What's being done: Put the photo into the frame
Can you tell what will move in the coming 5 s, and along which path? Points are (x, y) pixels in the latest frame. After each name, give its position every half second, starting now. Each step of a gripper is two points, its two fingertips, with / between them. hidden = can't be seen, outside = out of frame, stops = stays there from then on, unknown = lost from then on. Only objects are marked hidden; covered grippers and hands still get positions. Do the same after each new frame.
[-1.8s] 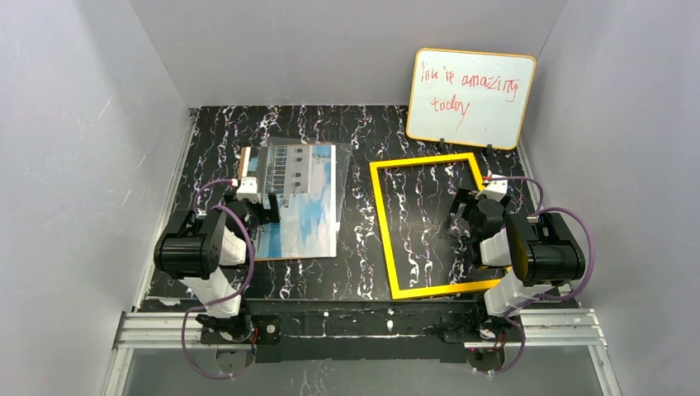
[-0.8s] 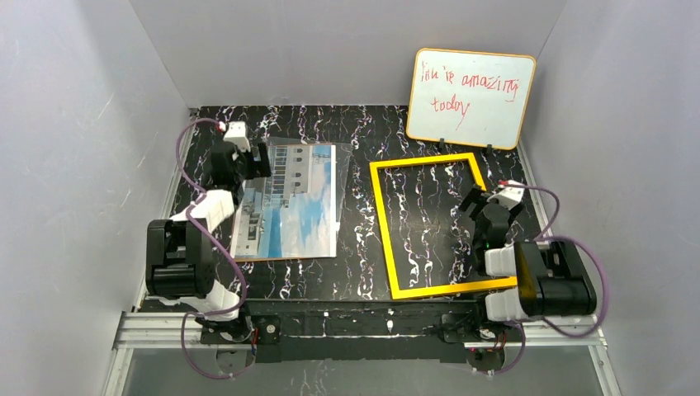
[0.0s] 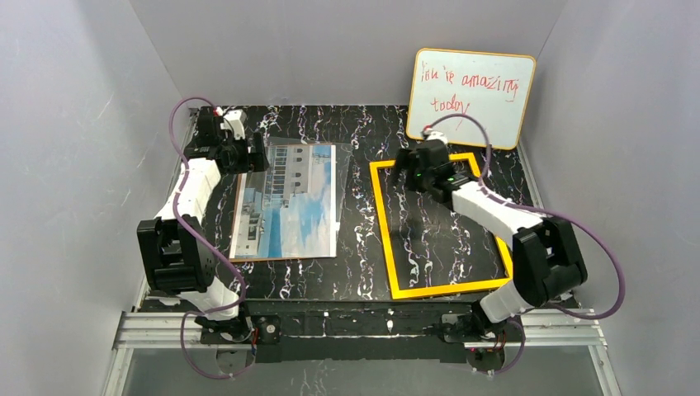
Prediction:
yellow wooden picture frame: (437, 223) (437, 223) (437, 223) (423, 221) (372, 193) (355, 187) (347, 187) (357, 187) (377, 188) (400, 189) (415, 193)
robot's left gripper: (241, 167)/(269, 164) (247, 177)/(273, 175) (256, 184)/(281, 183) (268, 189)/(293, 189) (273, 185)/(296, 183) (277, 181)/(299, 178) (283, 168)/(305, 165) (312, 142)/(336, 143) (339, 145)/(364, 150) (330, 169)/(355, 175) (331, 178)/(356, 184)
robot's right gripper: (391, 176)/(419, 182) (365, 218)/(393, 215) (373, 225)/(392, 223) (365, 216)/(373, 216) (322, 173)/(329, 175) (320, 142)/(324, 148) (329, 147)/(331, 154) (347, 142)/(351, 156) (356, 144)/(369, 157) (384, 159)/(401, 166) (418, 169)/(438, 172)

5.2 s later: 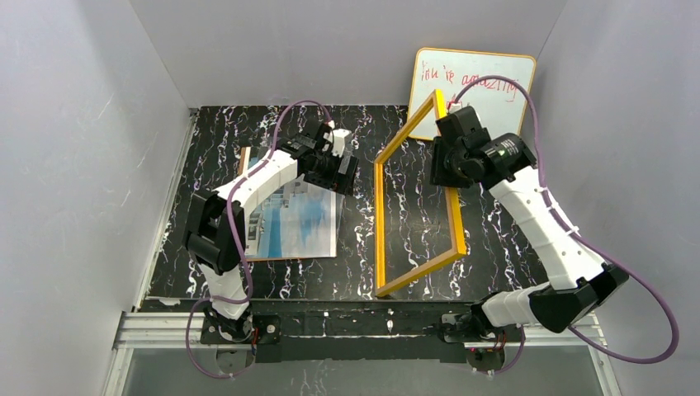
yellow wooden picture frame: (419, 196) (397, 208) (389, 213) (387, 217) (388, 220) (390, 223) stops
clear plastic sheet: (297, 193) (297, 193) (289, 192) (285, 192) (283, 192) (281, 192) stops
robot's left gripper: (329, 186)/(353, 193) (313, 195)/(337, 207) (303, 203)/(326, 218) (300, 202)/(323, 218) (301, 201)/(324, 217) (304, 200)/(327, 216) (314, 197)/(337, 213) (221, 154)/(250, 155) (214, 189)/(242, 191) (213, 183)/(240, 189) (214, 181)/(241, 188)
robot's right gripper: (430, 180)/(446, 182) (437, 207)/(448, 208) (431, 216)/(442, 217) (435, 233)/(446, 233) (433, 235)/(448, 235) (436, 225)/(454, 228) (420, 205)/(438, 211) (334, 162)/(352, 167) (322, 182)/(339, 187) (320, 174)/(335, 181) (316, 171)/(329, 178)

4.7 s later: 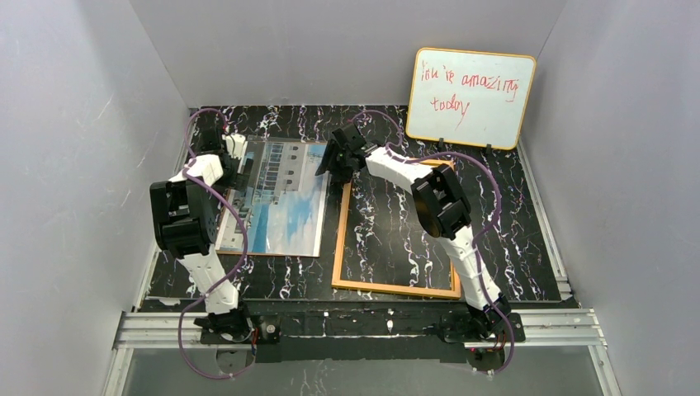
clear plastic sheet: (279, 191) (277, 187) (276, 183) (278, 185) (332, 201) (383, 216) (386, 218) (389, 220) stops
robot's left gripper: (213, 182)/(240, 188) (214, 180)/(241, 188) (214, 180)/(241, 188) (214, 183)/(241, 191) (246, 170)/(271, 184) (297, 175)/(318, 192) (310, 174)/(332, 190) (305, 170)/(325, 188) (322, 181)/(343, 197) (328, 186)/(349, 199) (335, 193)/(345, 200)
robot's right gripper: (316, 173)/(331, 180) (311, 161)/(324, 169) (300, 159)/(310, 165) (313, 168)/(313, 168) (402, 178)/(402, 178) (425, 191)/(425, 191) (436, 190)/(436, 190) (431, 195)/(431, 195) (434, 199)/(434, 199) (437, 195)/(437, 195) (433, 203)/(433, 203)

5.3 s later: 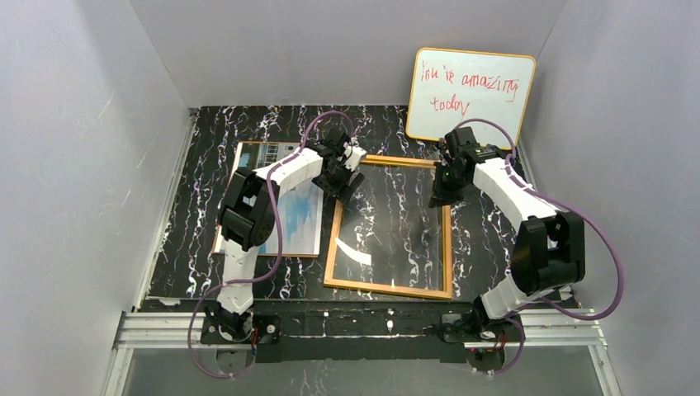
clear plastic sheet: (390, 221) (385, 215) (379, 208) (381, 212) (383, 216) (383, 217) (382, 215) (381, 213) (382, 214) (383, 218) (384, 220)
robot's left gripper: (330, 192)/(348, 203) (300, 171)/(318, 178) (288, 177)/(304, 182) (296, 188)/(311, 194) (310, 191)/(325, 199) stops
robot's right gripper: (430, 205)/(430, 205) (421, 189)/(421, 189) (411, 178)/(411, 178) (420, 178)/(420, 178) (419, 189)/(419, 189) (418, 190)/(418, 190) (413, 185)/(413, 185) (412, 185)/(412, 185) (414, 184)/(414, 184) (421, 190)/(421, 190) (424, 200)/(424, 200)

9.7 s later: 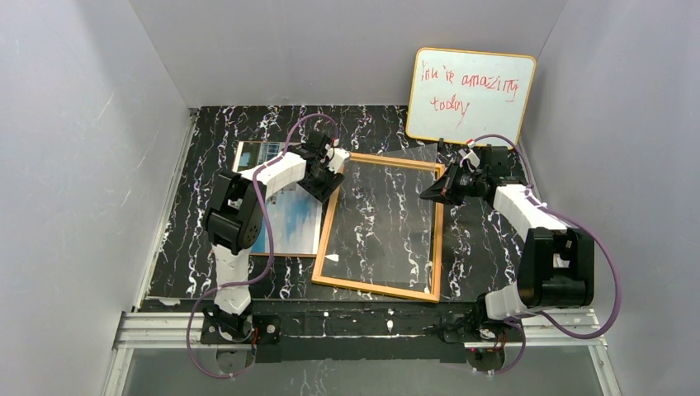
robot's right gripper: (422, 195)/(422, 195) (425, 197)/(425, 197) (427, 198)/(427, 198) (426, 201)/(426, 201) (424, 200)/(424, 200) (420, 188)/(420, 188) (421, 192)/(421, 192) (419, 189)/(419, 189) (418, 185)/(418, 185) (414, 181)/(414, 181) (408, 180)/(408, 180)

